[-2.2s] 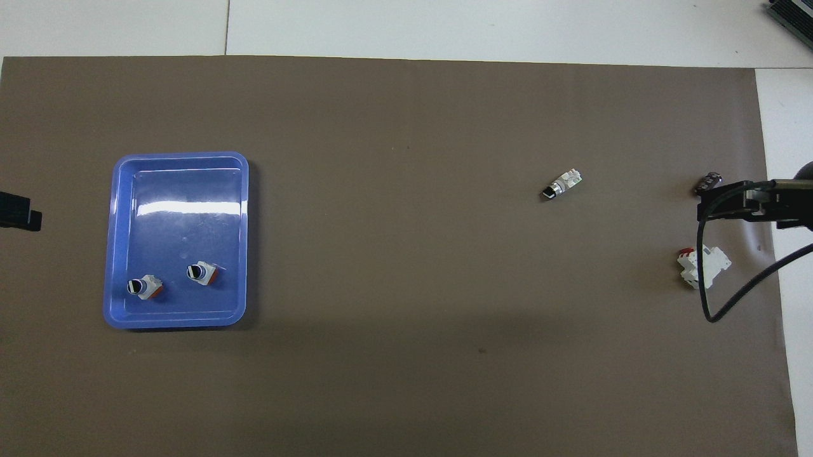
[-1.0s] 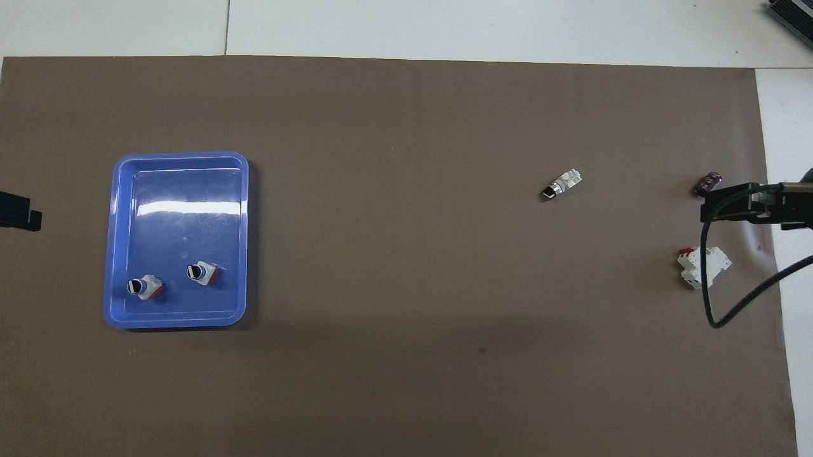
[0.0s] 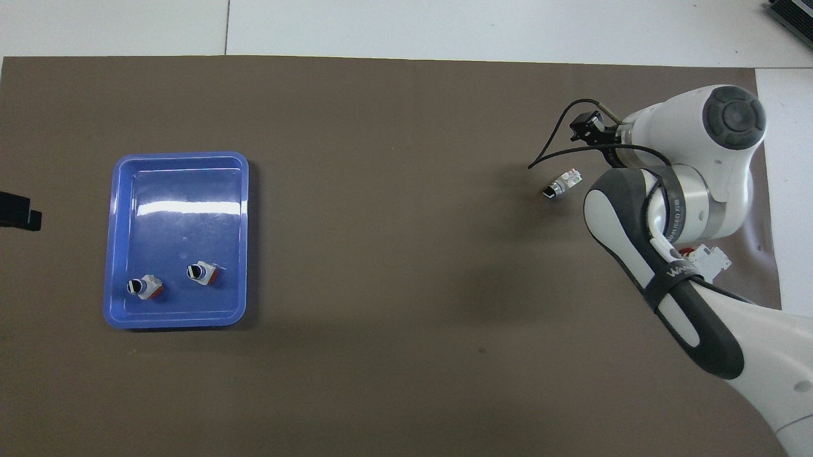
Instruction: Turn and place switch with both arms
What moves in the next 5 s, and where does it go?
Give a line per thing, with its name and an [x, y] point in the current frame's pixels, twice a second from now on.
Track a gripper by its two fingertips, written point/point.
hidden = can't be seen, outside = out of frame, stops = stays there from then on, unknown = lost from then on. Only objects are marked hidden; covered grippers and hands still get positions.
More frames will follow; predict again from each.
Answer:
small white switch with black knob: [561, 184] [561, 184] [561, 184] [541, 175] [482, 181] [409, 203] [342, 241] [287, 277] stops
robot's left gripper: [31, 221]/outside [31, 221]/outside [31, 221]/outside [31, 221]/outside [31, 221]/outside [31, 221]/outside [37, 222]/outside [123, 224]/[63, 249] [203, 253]/[161, 294] [233, 263]/[207, 305] [243, 271]/[232, 299]
robot's right gripper: [611, 168]/[578, 134] [578, 186]/[552, 152] [574, 185]/[557, 163] [547, 178]/[541, 164] [487, 192]/[484, 173] [412, 219]/[412, 195] [313, 271]/[310, 245] [295, 291]/[291, 265] stops

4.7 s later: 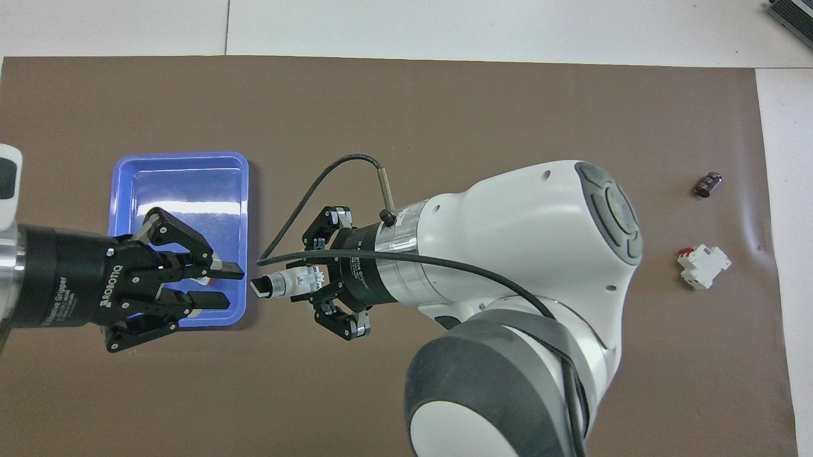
robot's left gripper: [237, 272]/[225, 300] [251, 264]/[243, 291] [260, 267]/[252, 294] [258, 270]/[251, 297] [259, 268]/[253, 293] [266, 279]/[265, 287] [265, 280]/[264, 287] [266, 281]/[263, 287] [267, 286]/[263, 289] stops

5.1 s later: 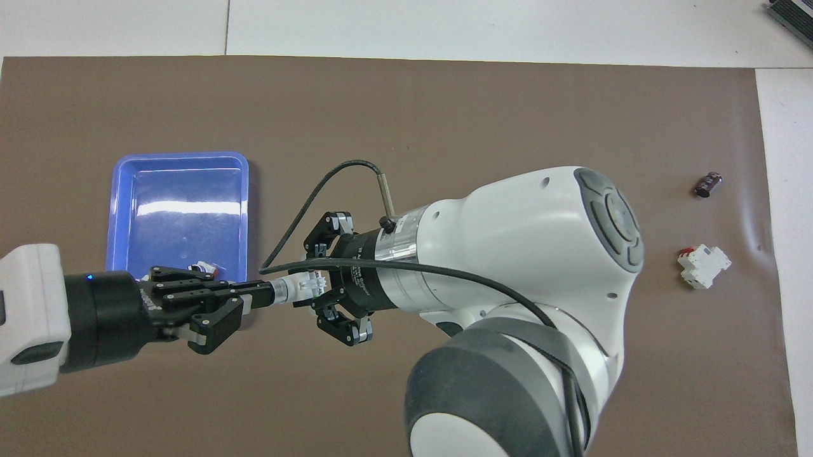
small white switch with black knob: [290, 289] [290, 291] [288, 294] [282, 298] [266, 286] [246, 256] [211, 209] [192, 233] [191, 254] stops
robot's left gripper: [267, 293]/[262, 289] [266, 295]/[261, 291] [266, 301]/[262, 297] [260, 303]/[255, 299] [240, 278]/[236, 274] [220, 231]/[216, 228] [194, 206]/[189, 203] [189, 234]/[180, 227] [196, 234]/[156, 205] [183, 224]/[129, 210] [111, 209]/[40, 196]
robot's right gripper: [300, 300]/[296, 273] [300, 301]/[295, 275] [317, 303]/[307, 256] [383, 267]/[354, 199] [504, 200]/[459, 153] [663, 189]/[603, 161] [790, 208]/[716, 194] [790, 218]/[716, 201] [800, 221]/[726, 202] stops

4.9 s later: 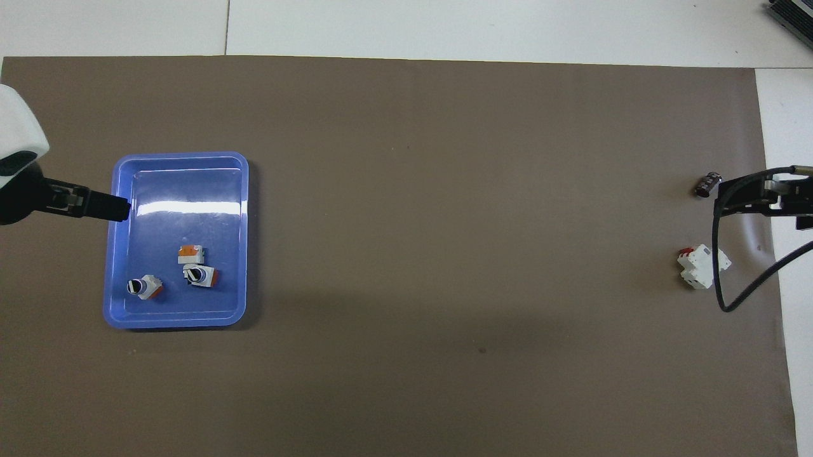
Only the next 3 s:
robot's left gripper: [124, 210]/[56, 198] [90, 208]/[18, 197] [85, 218]/[11, 216] [78, 225]/[3, 228] [80, 229]/[6, 232] [84, 229]/[9, 231] [73, 219]/outside

